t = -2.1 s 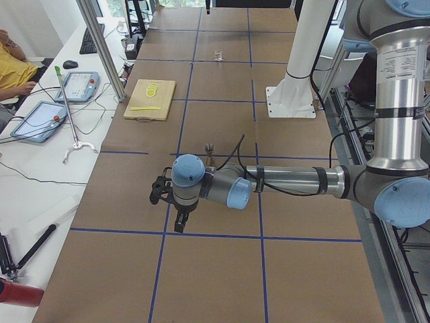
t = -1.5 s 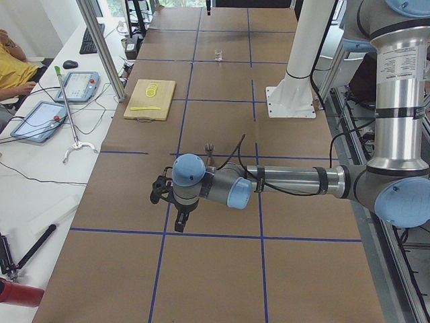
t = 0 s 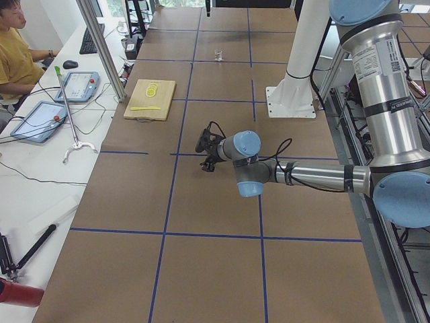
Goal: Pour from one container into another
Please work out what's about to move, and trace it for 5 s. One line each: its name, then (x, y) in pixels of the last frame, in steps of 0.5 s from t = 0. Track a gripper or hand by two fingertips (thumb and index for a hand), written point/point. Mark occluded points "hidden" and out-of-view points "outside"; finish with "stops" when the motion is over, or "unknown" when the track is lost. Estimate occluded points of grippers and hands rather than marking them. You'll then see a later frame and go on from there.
person's left hand: (59, 54)/(62, 52) (59, 55)/(62, 53) (54, 56)/(58, 55) (50, 56)/(54, 57) (45, 57)/(50, 59) stops
person's right hand: (34, 86)/(38, 87) (36, 77)/(41, 77) outside outside outside outside (5, 26)/(1, 16) (6, 28)/(5, 21) (9, 32)/(11, 28) (13, 39)/(17, 37) (24, 61)/(29, 61)
robot's left gripper: (202, 166)/(208, 150) (209, 155)/(212, 139) (211, 152)/(214, 135) (213, 151)/(216, 135) (215, 152)/(217, 138) (216, 156)/(218, 142) (215, 159)/(218, 145) (215, 159)/(217, 145) (213, 162)/(216, 149) (210, 164)/(212, 150) (207, 162)/(209, 149)

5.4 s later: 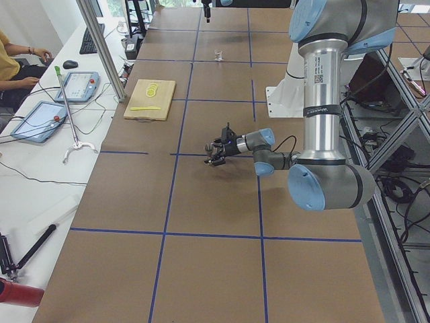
steel jigger: (209, 154) (209, 154) (209, 154) (209, 154) (208, 150) (209, 130) (209, 108) (209, 91) (208, 84) (206, 80) (205, 78)
person's left hand: (46, 57)/(52, 57) (45, 58)/(51, 58) (45, 58)/(50, 59) (45, 59)/(49, 61) (45, 57)/(49, 59) (44, 52)/(48, 53) (43, 46)/(47, 47) (39, 39)/(44, 39) (30, 28)/(38, 31) (22, 22)/(29, 27) (15, 21)/(18, 26)
robot's left gripper: (205, 162)/(207, 149) (204, 163)/(206, 150) (204, 163)/(206, 152) (203, 161)/(204, 154) (203, 156)/(203, 153) (203, 138)/(204, 135) (203, 111)/(204, 109) (205, 93)/(207, 91) (204, 84)/(206, 83) (201, 81)/(203, 80) (200, 81)/(203, 80)
robot's right gripper: (209, 25)/(207, 20) (209, 25)/(207, 20) (209, 25)/(207, 20) (209, 25)/(207, 20) (209, 25)/(207, 20) (207, 24)/(204, 19) (205, 23)/(202, 18) (205, 24)/(202, 20) (207, 32)/(205, 27) (213, 40)/(213, 35) (222, 50)/(222, 44)

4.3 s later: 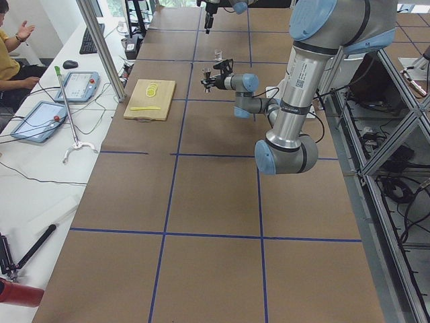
person's left hand: (26, 22)/(34, 27) (18, 21)/(23, 26) (11, 21)/(11, 26) (5, 20)/(3, 25) (5, 22)/(2, 23) (5, 23)/(2, 21) (5, 24)/(1, 20) stops
robot's right gripper: (210, 37)/(209, 32) (218, 47)/(218, 41) (225, 51)/(225, 45) (225, 52)/(225, 45) (224, 56)/(224, 49) (224, 59)/(224, 52) (222, 58)/(223, 51) (220, 59)/(221, 52) (218, 61)/(219, 54) stops

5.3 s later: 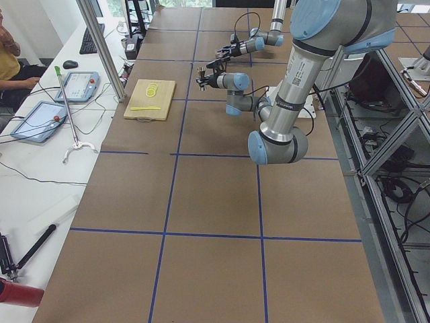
steel jigger: (202, 78) (202, 78) (202, 77) (203, 77) (204, 75) (206, 74) (210, 74) (215, 74) (219, 74) stops
small clear glass cup: (218, 56) (217, 55) (216, 55) (215, 54) (214, 54) (213, 54) (214, 52) (214, 49) (215, 46) stops
person's left hand: (3, 27)/(1, 20) (14, 32)/(14, 29) (25, 37)/(28, 38) (35, 42)/(42, 47) (39, 54)/(45, 57) (42, 66)/(47, 67) stops
person's right hand: (34, 79)/(40, 79) (34, 79)/(40, 79) (34, 79)/(40, 79) (34, 79)/(40, 79) (34, 79)/(40, 79) (34, 79)/(40, 79) (34, 79)/(40, 79) (34, 79)/(40, 79) (34, 79)/(40, 79) (34, 76)/(39, 78) (33, 69)/(38, 74)
robot's left gripper: (197, 81)/(200, 80) (198, 81)/(200, 80) (198, 80)/(200, 79) (199, 79)/(202, 78) (201, 78)/(204, 77) (201, 76)/(204, 75) (202, 77)/(204, 76) (210, 77)/(213, 75) (216, 77)/(219, 76) stops
robot's right gripper: (216, 61)/(217, 55) (214, 60)/(215, 56) (212, 60)/(213, 56) (212, 59)/(212, 55) (211, 59)/(210, 55) (210, 60)/(210, 56) (210, 58)/(209, 53) (211, 53)/(210, 48) (213, 52)/(212, 47) stops

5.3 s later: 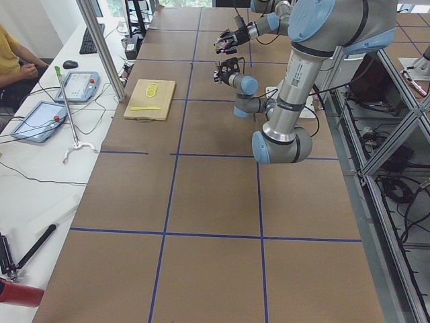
person's right hand: (33, 66)/(37, 72) outside outside outside outside outside (10, 35)/(10, 28) (10, 36)/(9, 30) (9, 37)/(8, 31) (7, 37)/(6, 32) (8, 41)/(6, 36)

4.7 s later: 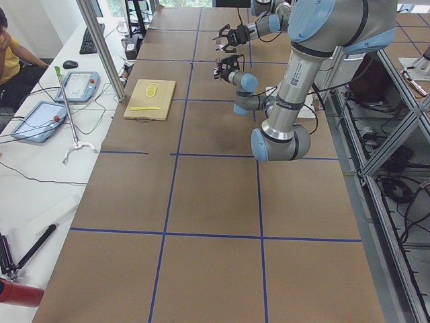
steel jigger: (219, 69) (219, 69) (219, 69) (219, 69) (219, 69) (219, 69) (219, 69) (217, 69) (215, 70) (213, 72) (210, 84)
person's left hand: (44, 66)/(49, 67) (44, 66)/(49, 67) (44, 66)/(49, 67) (44, 66)/(50, 67) (46, 64)/(51, 65) (52, 56)/(58, 54) (43, 61)/(49, 62) (37, 56)/(42, 58) (32, 44)/(36, 47) (28, 33)/(31, 36) (28, 23)/(31, 26)
person's right hand: (7, 38)/(5, 32) (8, 44)/(7, 39) (10, 50)/(8, 45) (11, 54)/(8, 50) (15, 58)/(11, 56) (40, 63)/(46, 63) (34, 58)/(45, 64) (34, 54)/(44, 62) (37, 51)/(44, 58) (39, 49)/(42, 55) (34, 50)/(34, 59)
robot's left gripper: (216, 71)/(219, 70) (216, 70)/(219, 69) (216, 70)/(219, 69) (216, 70)/(219, 69) (216, 70)/(219, 69) (216, 70)/(219, 69) (216, 69)/(219, 68) (216, 69)/(219, 68) (213, 70)/(215, 69) (209, 72)/(212, 71) (206, 81)/(209, 80)

